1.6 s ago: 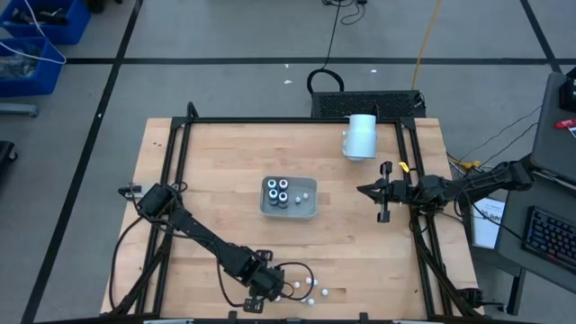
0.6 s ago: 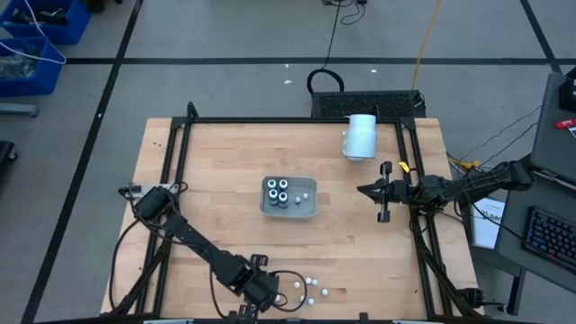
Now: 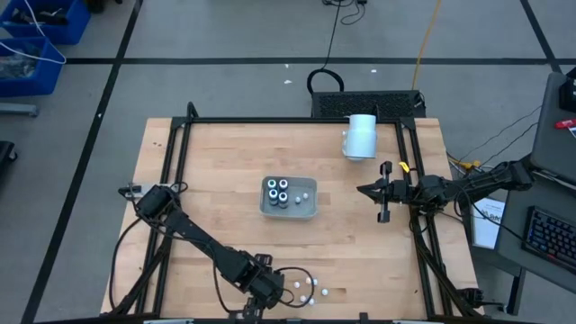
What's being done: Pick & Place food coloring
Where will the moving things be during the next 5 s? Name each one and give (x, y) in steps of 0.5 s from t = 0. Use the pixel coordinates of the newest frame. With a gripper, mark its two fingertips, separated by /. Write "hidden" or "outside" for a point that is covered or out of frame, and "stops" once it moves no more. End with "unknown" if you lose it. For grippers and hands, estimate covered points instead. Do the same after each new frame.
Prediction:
robot's left gripper: (269, 284)/(266, 302) (272, 282)/(269, 299) (271, 286)/(269, 295) (278, 278)/(277, 282) (308, 215)/(307, 219) (302, 201)/(302, 206) (304, 201)/(304, 206) (304, 200)/(304, 204) (305, 202)/(304, 207) (304, 202)/(304, 209) (301, 197)/(301, 205)

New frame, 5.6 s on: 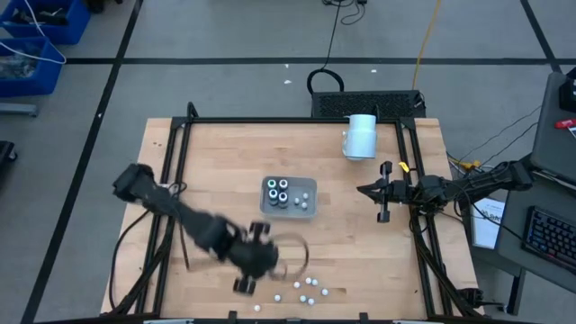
robot's left gripper: (270, 262)/(268, 268) (259, 301)/(257, 306) (262, 304)/(256, 320) (264, 303)/(257, 319) (262, 306)/(257, 318) (259, 305)/(257, 312) (263, 301)/(261, 307) (284, 252)/(283, 258) (302, 198)/(302, 203) (301, 203)/(300, 208) (300, 204)/(299, 208)

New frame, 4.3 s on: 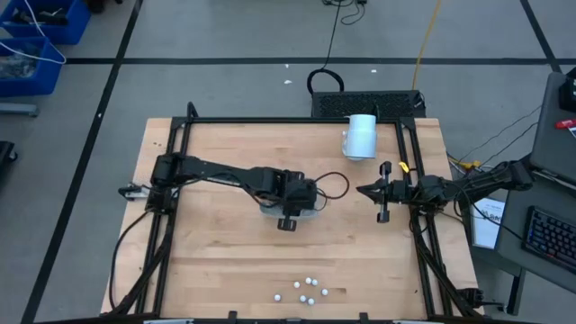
robot's left gripper: (302, 202)/(301, 207) (300, 202)/(300, 207) (299, 205)/(298, 209) (303, 206)/(301, 213) (307, 198)/(304, 210) (269, 178)/(269, 179) (235, 180)/(235, 180) (229, 179)/(229, 179) (228, 169)/(228, 171) (229, 173)/(229, 175) (229, 174)/(230, 177)
robot's right gripper: (356, 189)/(356, 189) (356, 189)/(356, 189) (356, 189)/(356, 189) (356, 189)/(356, 189) (356, 189)/(356, 189) (355, 194)/(355, 194) (354, 198)/(354, 198) (346, 204)/(346, 204) (326, 247)/(326, 247) (325, 288)/(325, 286) (324, 303)/(319, 291)

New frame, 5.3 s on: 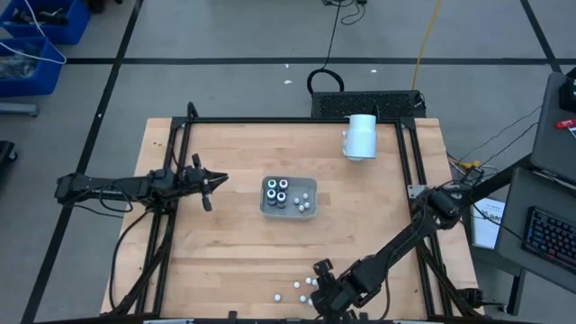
robot's right gripper: (324, 303)/(320, 292) (324, 302)/(320, 292) (326, 299)/(322, 289) (323, 297)/(321, 293) (326, 279)/(325, 276) (306, 207)/(306, 204) (295, 188)/(295, 186) (292, 185)/(293, 183) (290, 189)/(290, 186) (292, 191)/(293, 188) (290, 188)/(292, 182)

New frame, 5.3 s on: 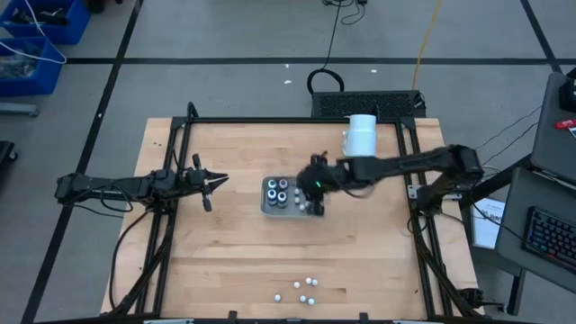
robot's right gripper: (299, 192)/(300, 184) (309, 246)/(308, 240) (295, 275)/(294, 270) (288, 288)/(287, 282) (294, 293)/(291, 282) (296, 292)/(292, 280) (295, 289)/(292, 278) (295, 289)/(292, 281) (295, 289)/(293, 284) (293, 285)/(292, 282) (285, 257)/(284, 253)

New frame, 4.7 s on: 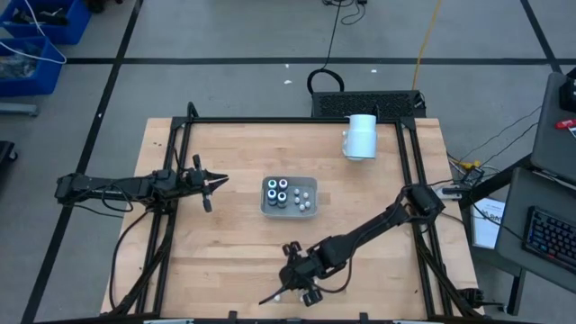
robot's right gripper: (290, 282)/(289, 279) (284, 220)/(284, 217) (290, 194)/(290, 191) (289, 203)/(289, 200) (287, 209)/(287, 206) (287, 207)/(287, 204) (288, 206)/(289, 203) (288, 206)/(288, 200) (294, 200)/(295, 192) (306, 241)/(306, 234) (303, 288)/(300, 281)

